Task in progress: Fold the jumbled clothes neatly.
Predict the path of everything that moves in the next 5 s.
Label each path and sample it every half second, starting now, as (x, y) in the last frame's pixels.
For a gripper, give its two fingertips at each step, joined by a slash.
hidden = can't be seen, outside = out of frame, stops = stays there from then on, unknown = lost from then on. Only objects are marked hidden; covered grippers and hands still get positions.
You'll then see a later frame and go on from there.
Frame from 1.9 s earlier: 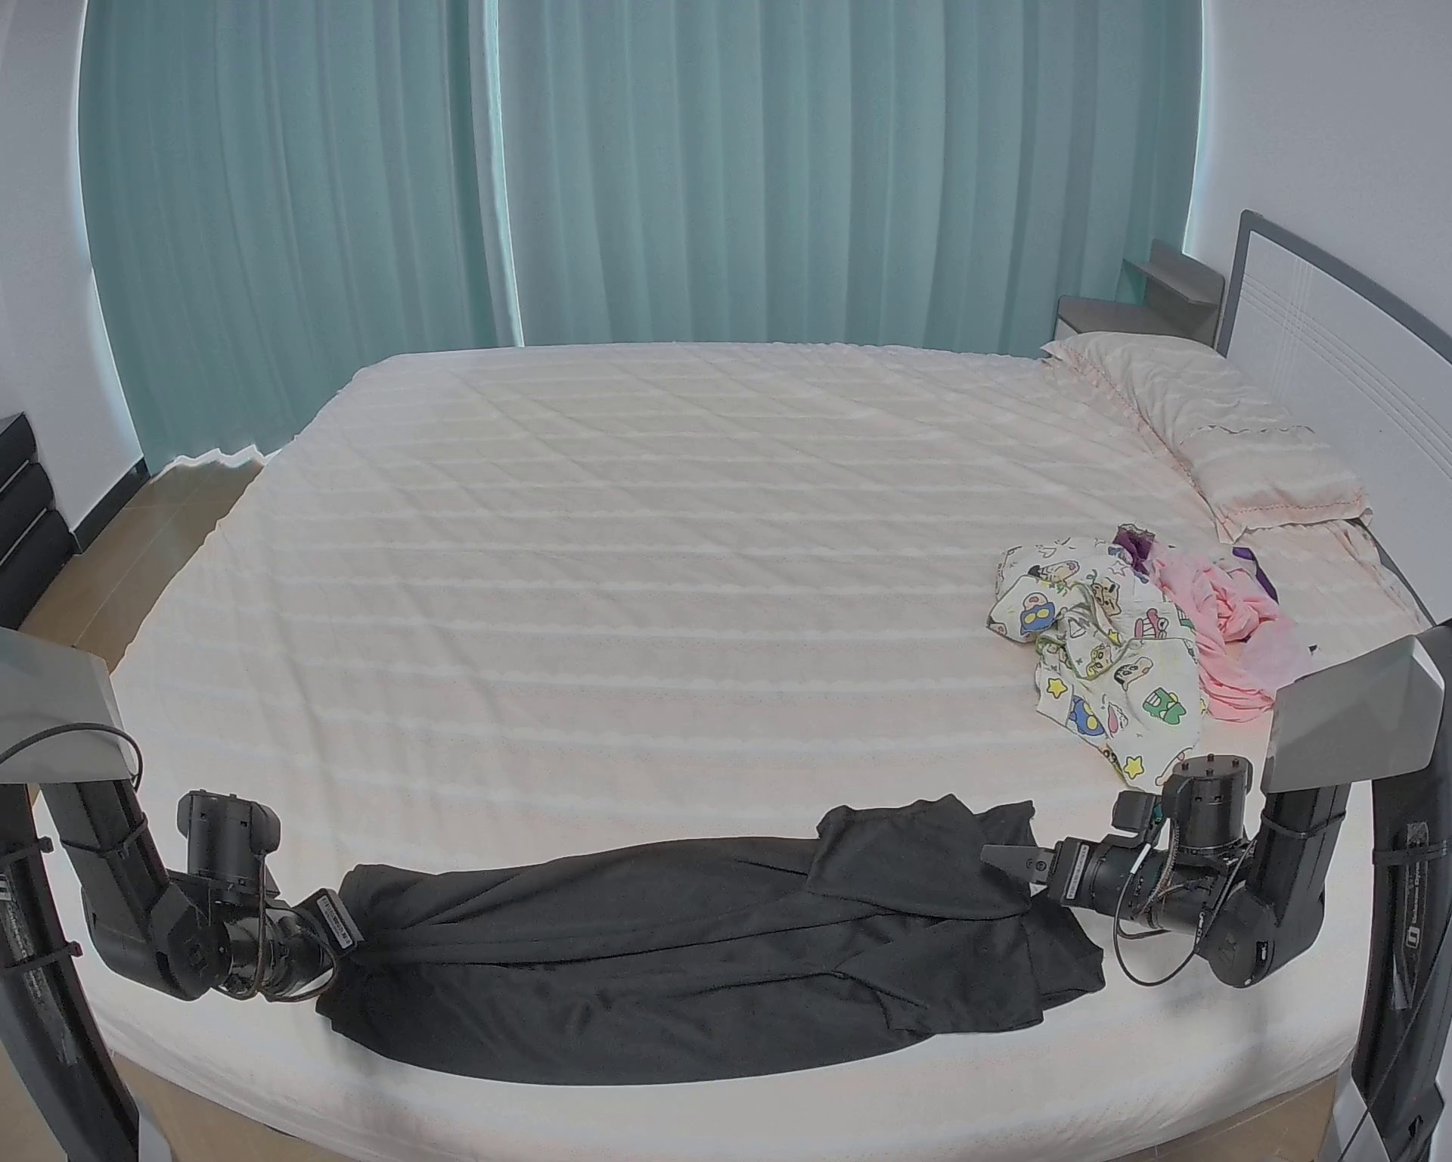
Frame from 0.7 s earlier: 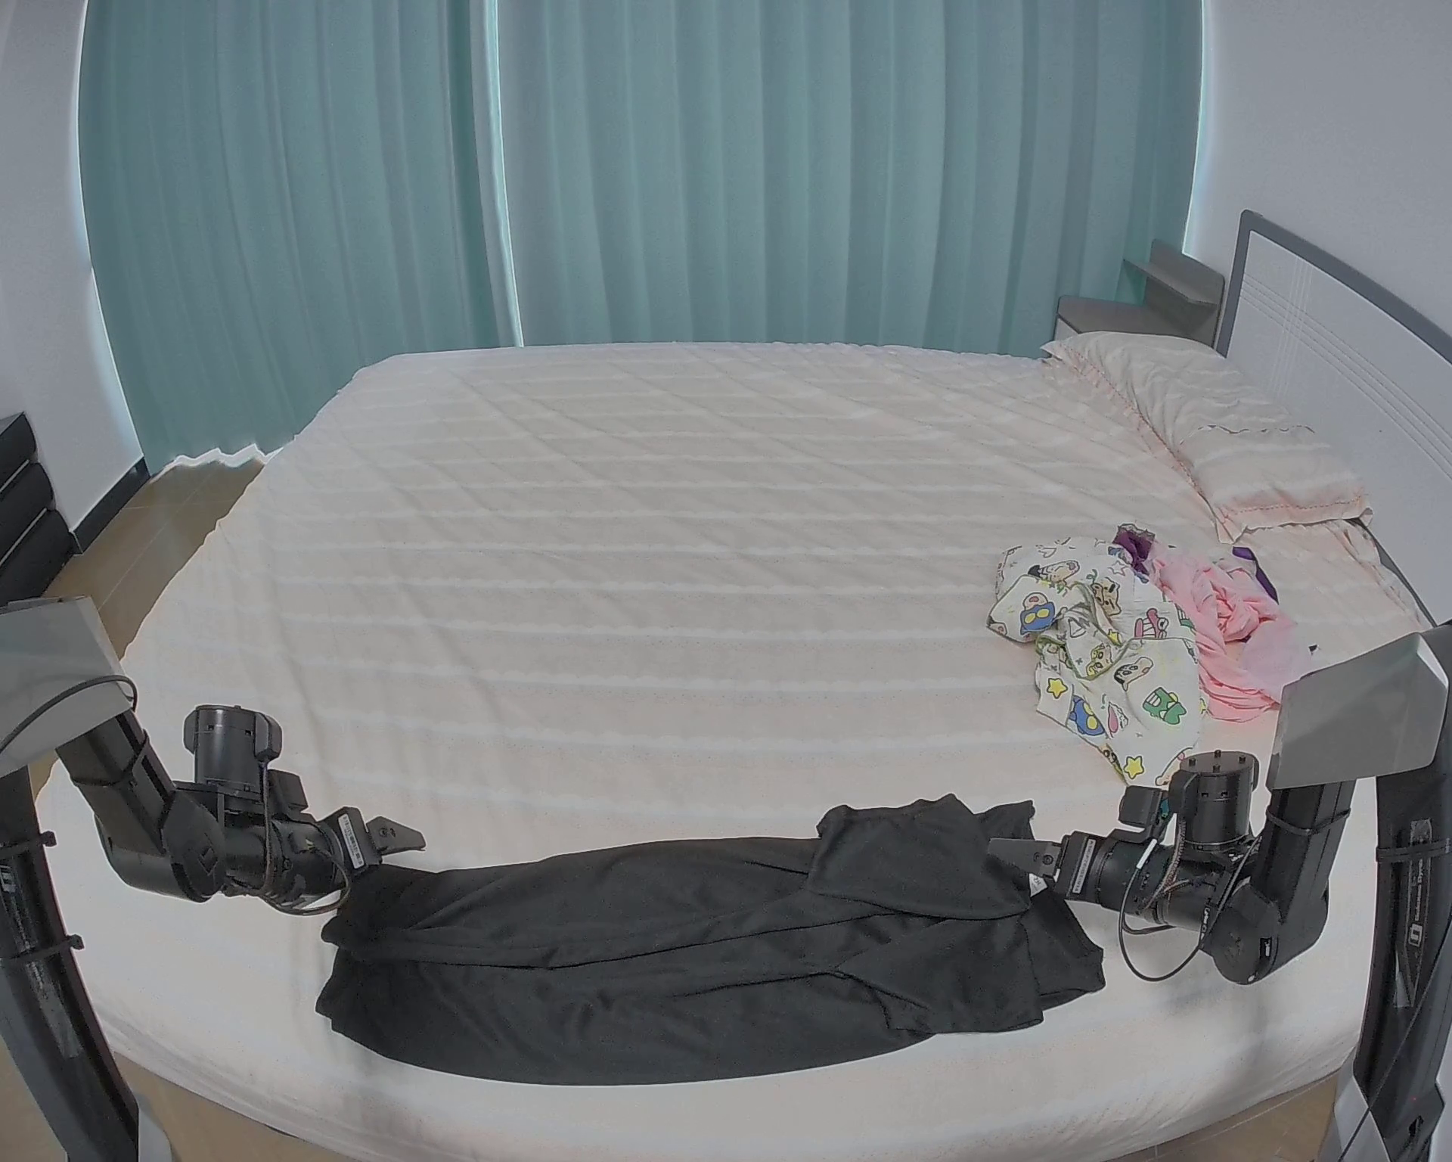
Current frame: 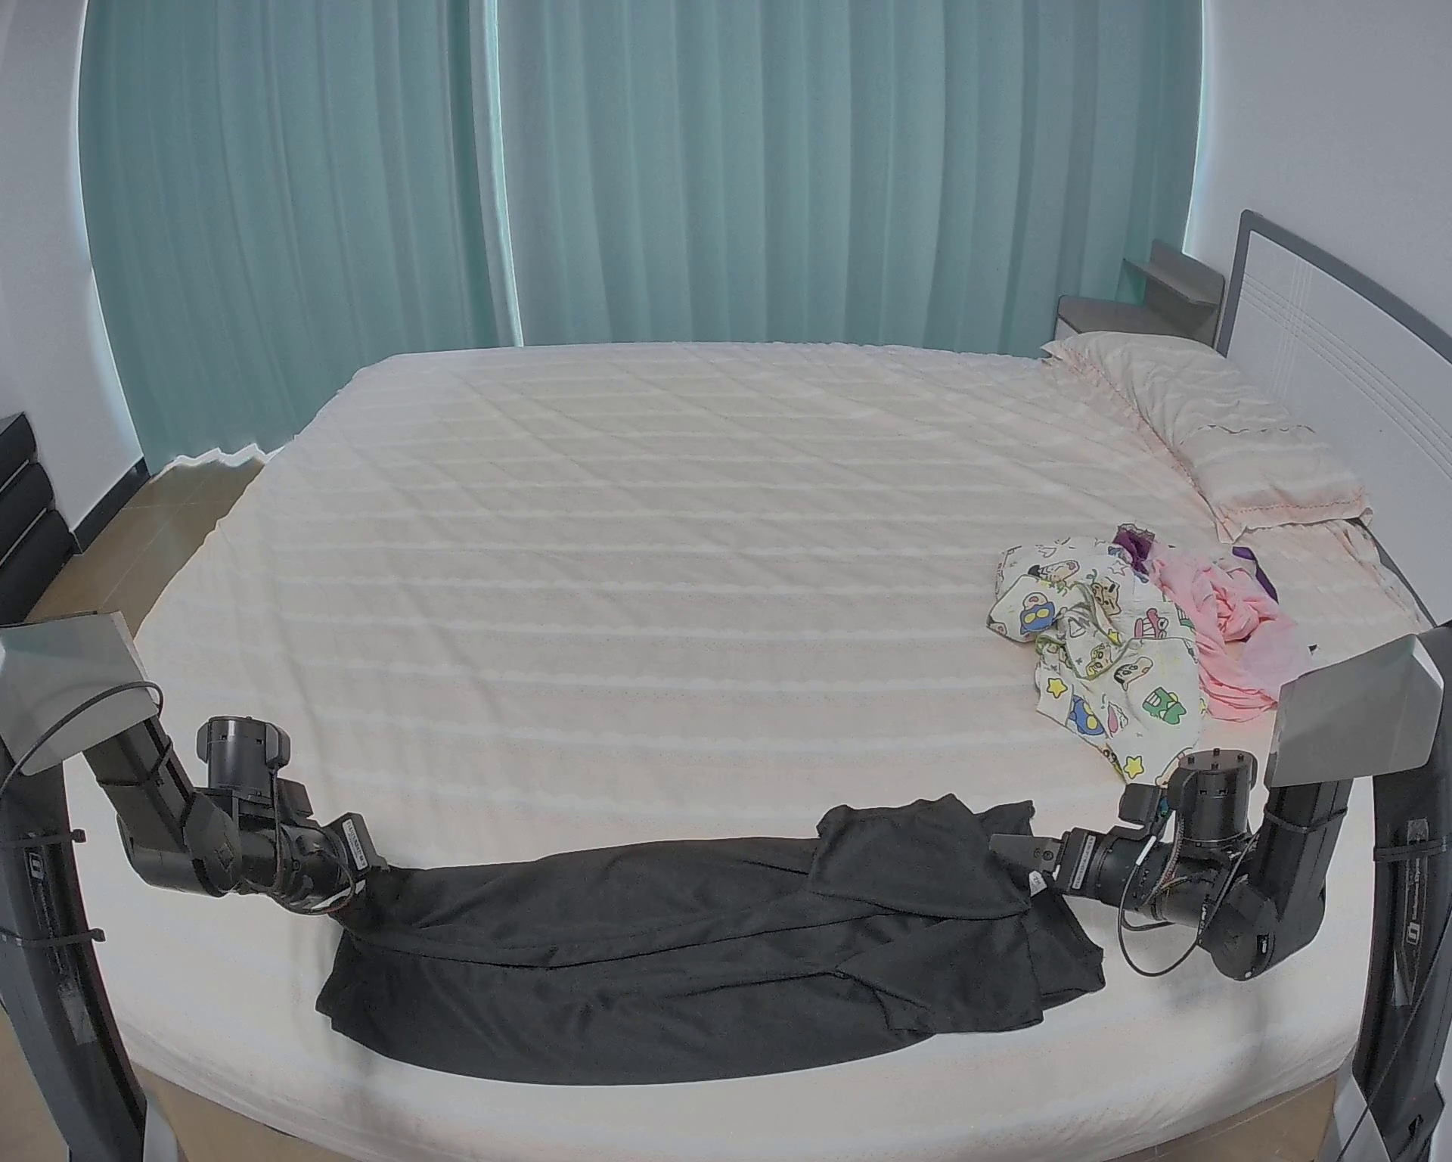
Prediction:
robot's left gripper: (378, 868)/(383, 865) (359, 827)/(363, 824) (360, 834)/(363, 831) (359, 840)/(363, 836) (349, 849)/(371, 828) (326, 868)/(381, 811) (341, 871)/(405, 829) (341, 875)/(405, 846) (364, 863)/(367, 861) (351, 844)/(355, 842) (347, 835)/(351, 833)
robot's right gripper: (998, 837)/(1060, 851) (1013, 817)/(1072, 836) (982, 811)/(1030, 830) (1012, 799)/(1016, 800) (1012, 798)/(1025, 805) (1009, 779)/(1062, 812) (1008, 788)/(1062, 821) (1005, 791)/(1059, 823) (1009, 791)/(1064, 823) (982, 834)/(1042, 862) (970, 857)/(1034, 880)

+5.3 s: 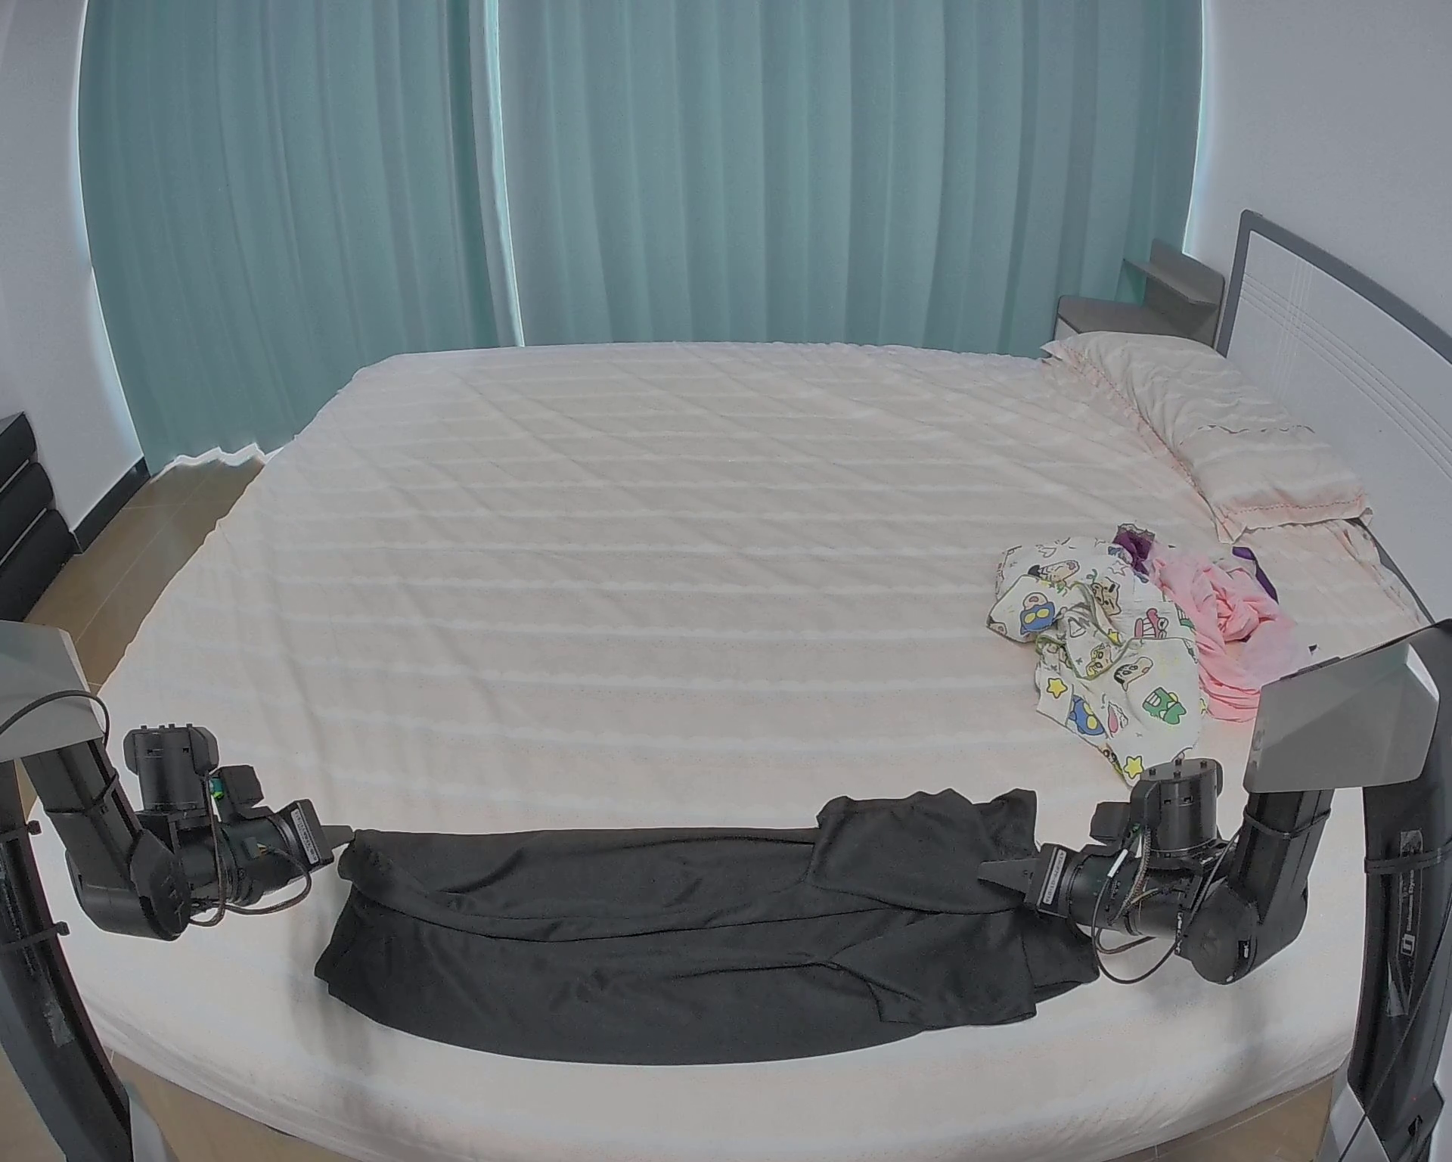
robot's left gripper: (346, 834)/(350, 832) (325, 800)/(328, 798) (321, 783)/(324, 781) (330, 831)/(388, 790) (354, 800)/(427, 778) (375, 828)/(414, 821) (359, 842)/(363, 840) (342, 870)/(346, 869) (343, 896)/(347, 895) (316, 914)/(379, 898) (300, 930)/(356, 891)
robot's right gripper: (986, 867)/(1015, 877) (1015, 817)/(1018, 819) (1019, 807)/(1022, 809) (1010, 826)/(1013, 827) (1007, 832)/(1011, 834) (1006, 836)/(1009, 837) (1005, 837)/(1008, 838) (1006, 853)/(1010, 854) (1015, 872)/(1018, 873) (981, 885)/(1046, 888) (1007, 855)/(1073, 867)

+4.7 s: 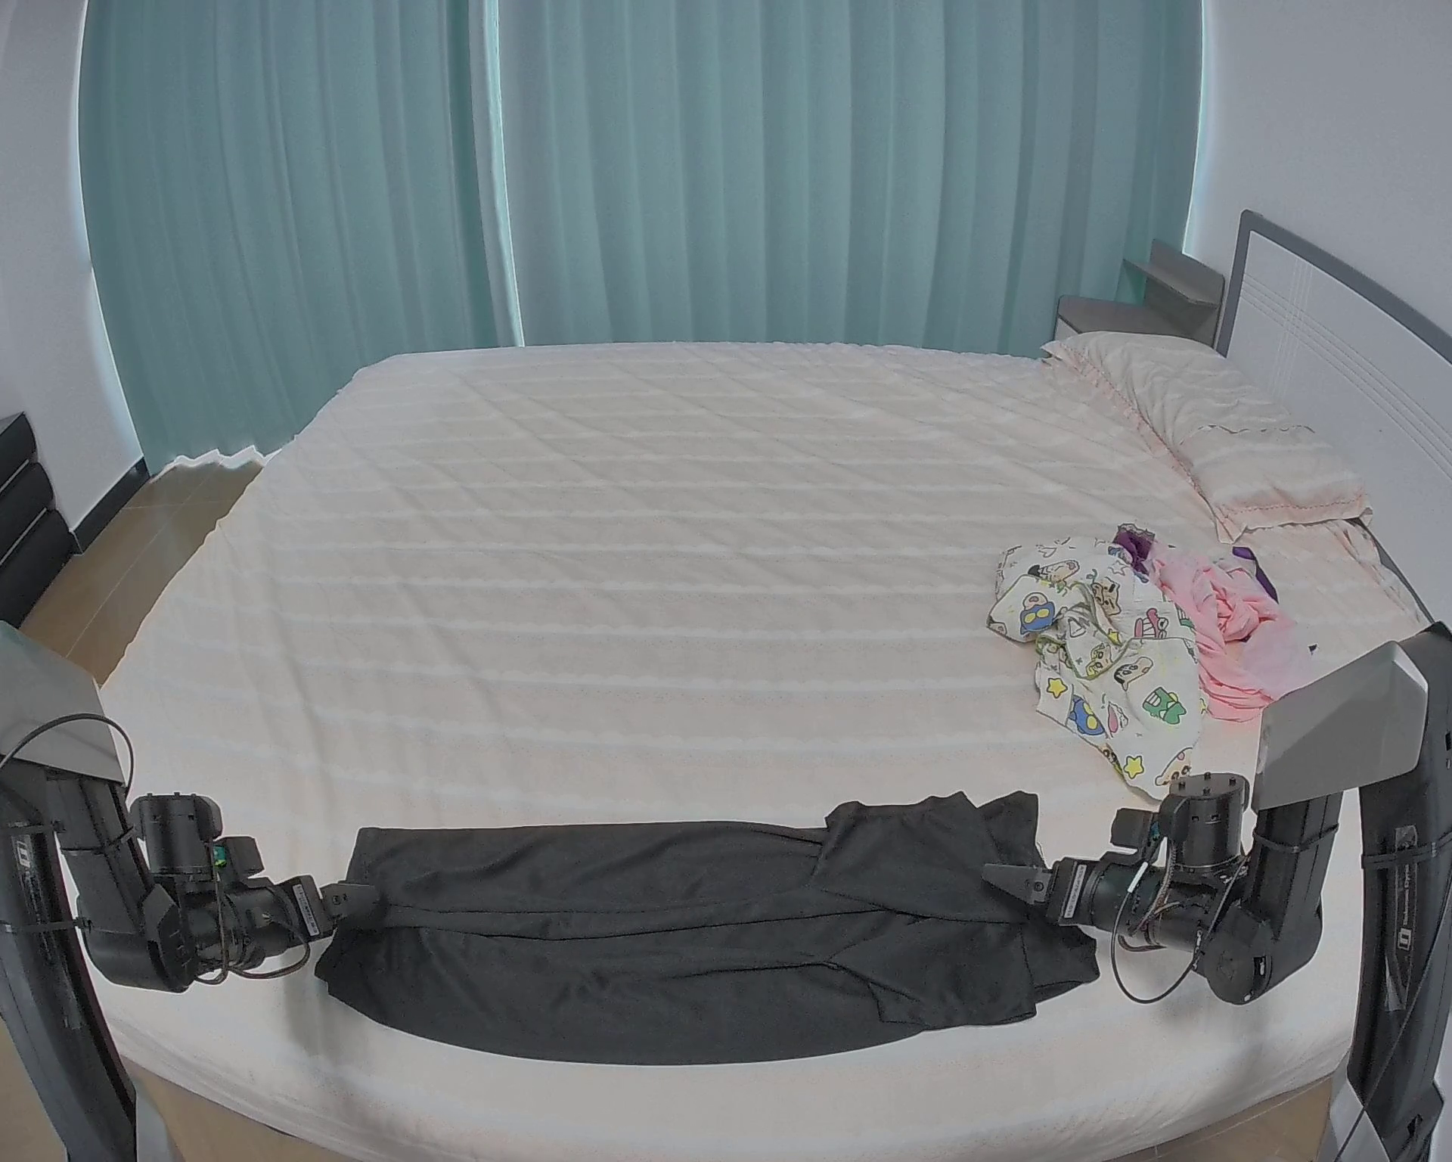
black T-shirt: (706, 933) (706, 933) (708, 901) stops
robot's left gripper: (306, 918)/(372, 893) (300, 942)/(356, 903) (303, 964)/(364, 925) (326, 949)/(380, 912) (332, 960)/(337, 958) (327, 966)/(331, 965) (329, 968)/(333, 967) (329, 969)/(334, 968) (327, 977)/(332, 975) (281, 973)/(355, 944) (299, 909)/(359, 869)
robot's right gripper: (990, 865)/(1057, 871) (1018, 862)/(1079, 886) (1021, 883)/(1081, 910) (1020, 882)/(1080, 909) (1019, 887)/(1080, 914) (1023, 904)/(1088, 929) (1033, 908)/(1098, 933) (1056, 939)/(1061, 941) (1073, 961)/(1077, 961) (1049, 945)/(1120, 956) (1052, 936)/(1123, 947)

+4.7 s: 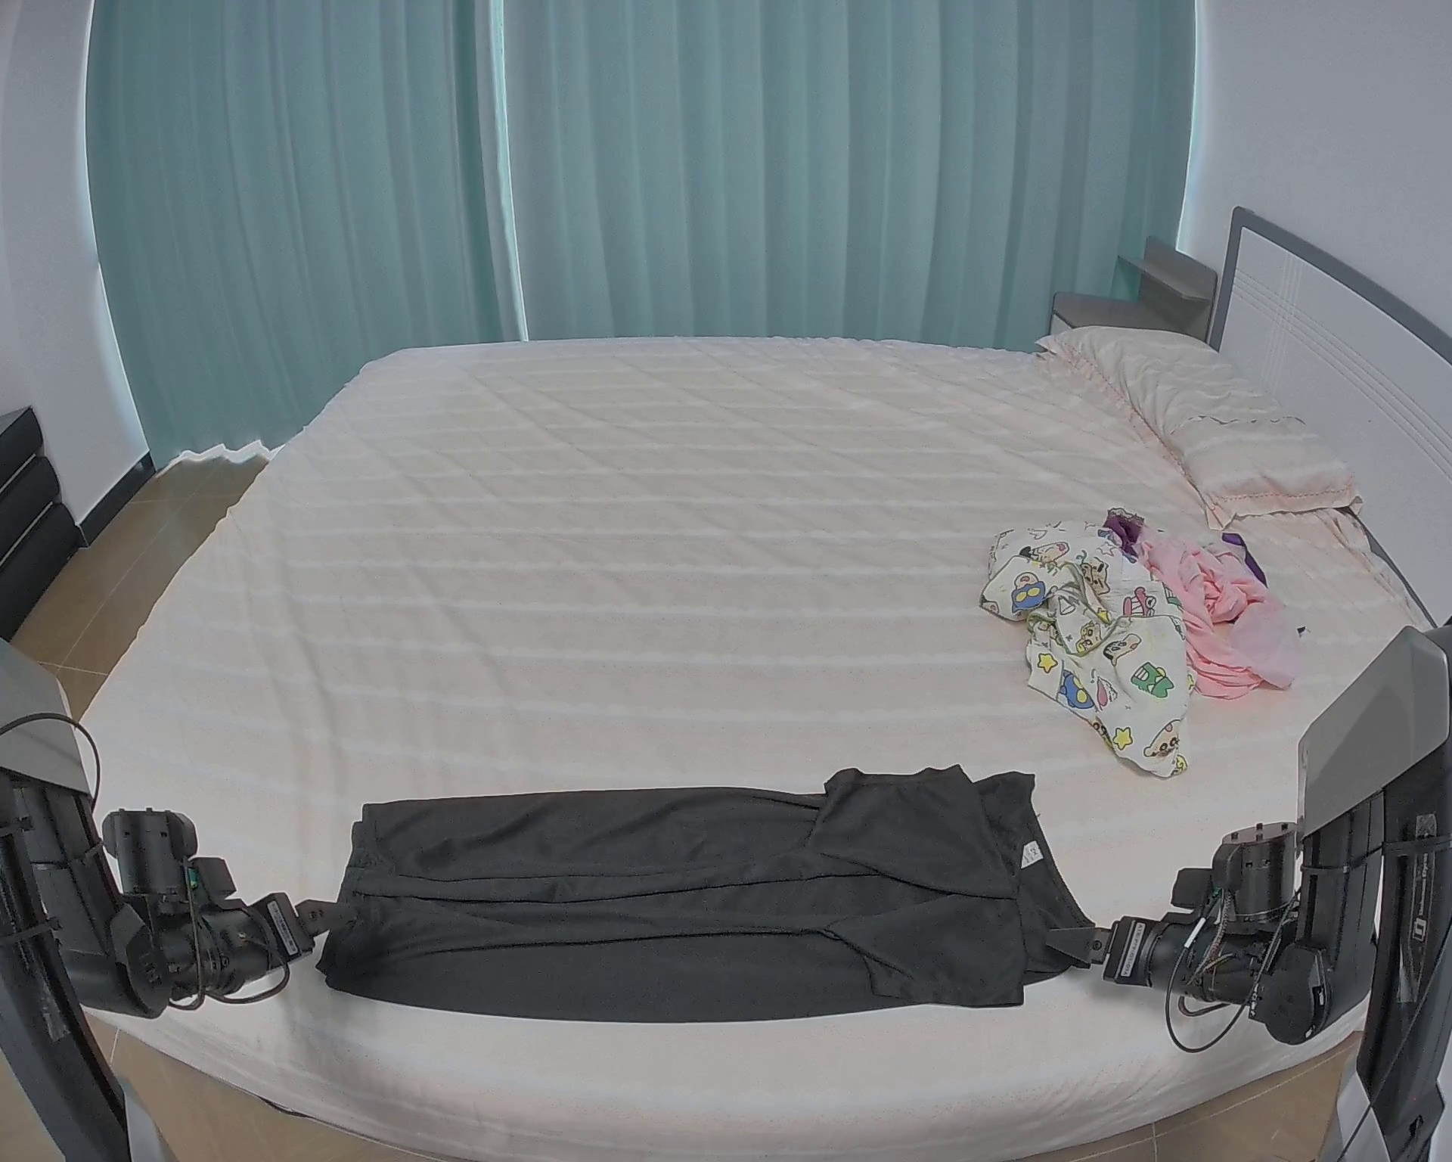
black T-shirt: (710, 899) (710, 899) (710, 899) (710, 899) (710, 899) (710, 899) (710, 899) (695, 901) (680, 904) (661, 907) (636, 910)
robot's left gripper: (283, 946)/(349, 911) (311, 871)/(373, 840) (344, 881)/(408, 862) (343, 875)/(406, 856) (339, 869)/(402, 851) (348, 877)/(412, 865) (361, 875)/(426, 864) (378, 867)/(383, 866) (326, 851)/(331, 849) (260, 833)/(264, 831) (172, 795)/(175, 791)

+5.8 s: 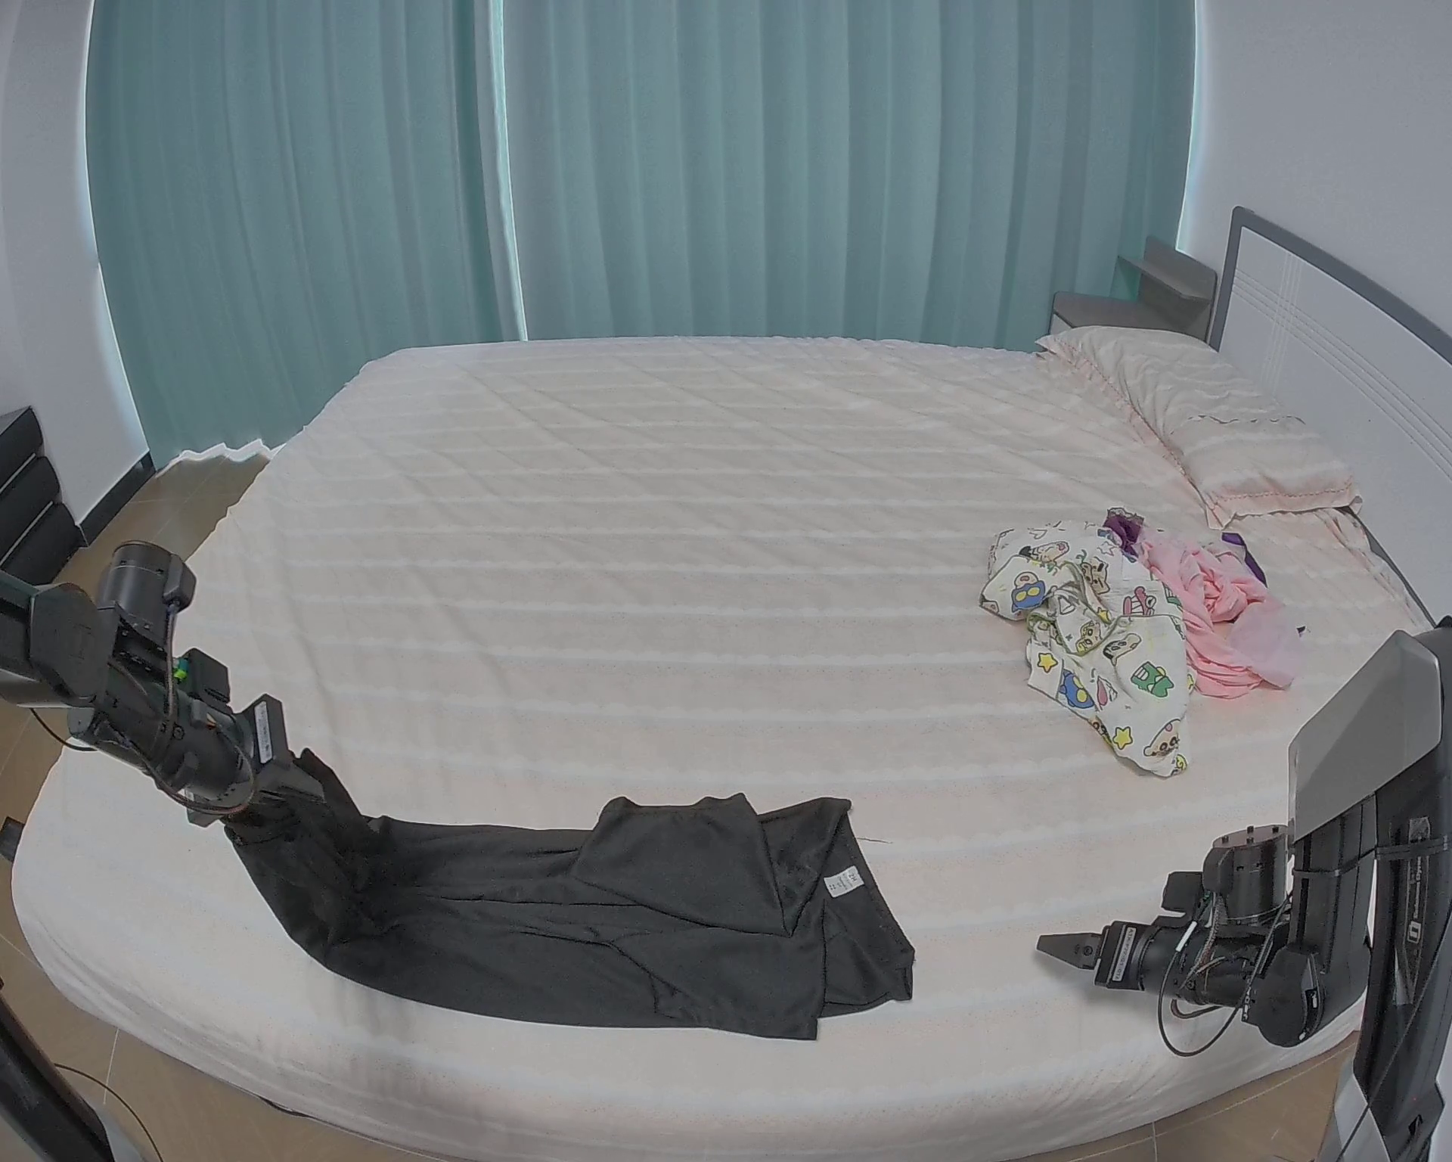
black T-shirt: (594, 915) (586, 913) (556, 914) (515, 917) (512, 923) (516, 926) (520, 910) (525, 879) (553, 871) (611, 878) (640, 886)
robot's left gripper: (317, 801)/(324, 797) (415, 832)/(423, 829) (452, 811)/(459, 807) (516, 793)/(524, 789) (594, 822)/(603, 819) (592, 863)/(697, 822) (535, 915)/(641, 864) (502, 965)/(586, 891) (458, 963)/(521, 879) (423, 937)/(469, 854) (426, 956)/(471, 874)
robot's right gripper: (1044, 941)/(1115, 951) (1044, 940)/(1115, 950) (1044, 940)/(1115, 949) (1045, 937)/(1115, 946) (1045, 934)/(1115, 944) (1045, 935)/(1115, 945) (1043, 937)/(1114, 946) (1008, 937)/(1080, 950) (880, 883)/(960, 895) (696, 897)/(791, 898) (680, 935)/(779, 932)

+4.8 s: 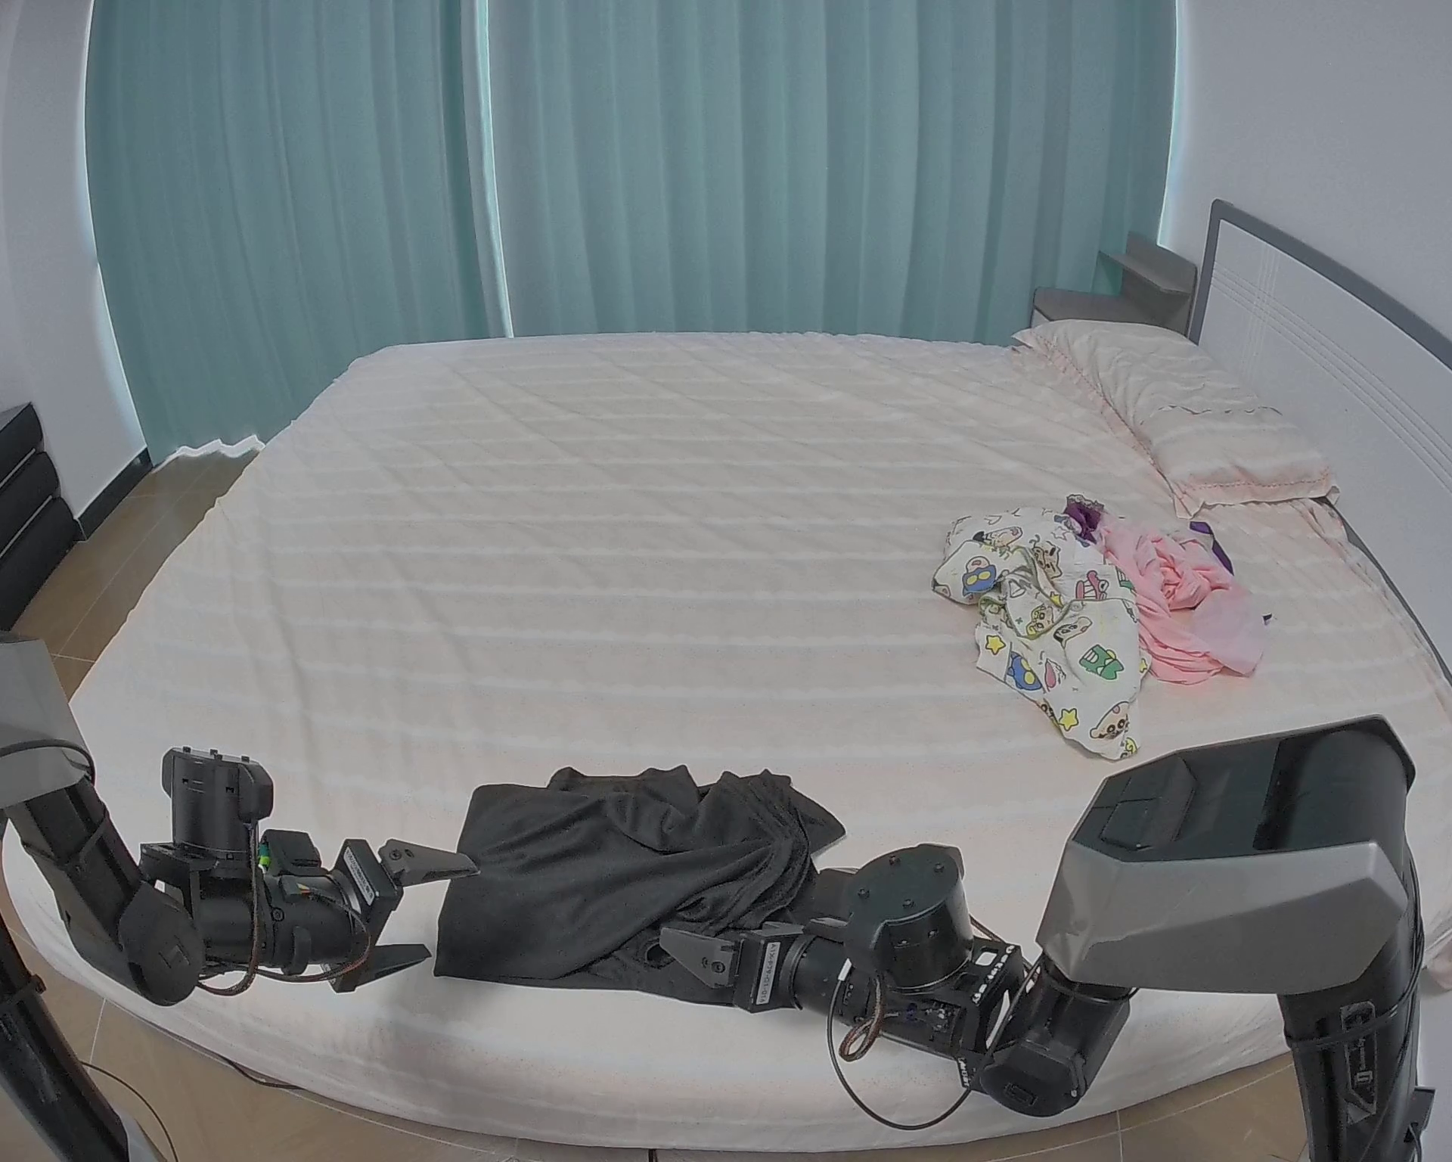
black T-shirt: (640, 885) (640, 887) (640, 887) (640, 887) (644, 887) (649, 887) (649, 887) (649, 887) (649, 887) (649, 887) (689, 890)
robot's right gripper: (671, 928)/(771, 924) (686, 939)/(784, 936) (717, 905)/(761, 906) (773, 901)/(778, 901) (817, 876)/(821, 877) (804, 868)/(865, 872) (738, 934)/(830, 925) (733, 960)/(831, 942) (672, 998)/(773, 971) (674, 990)/(772, 965) (689, 976)/(787, 954)

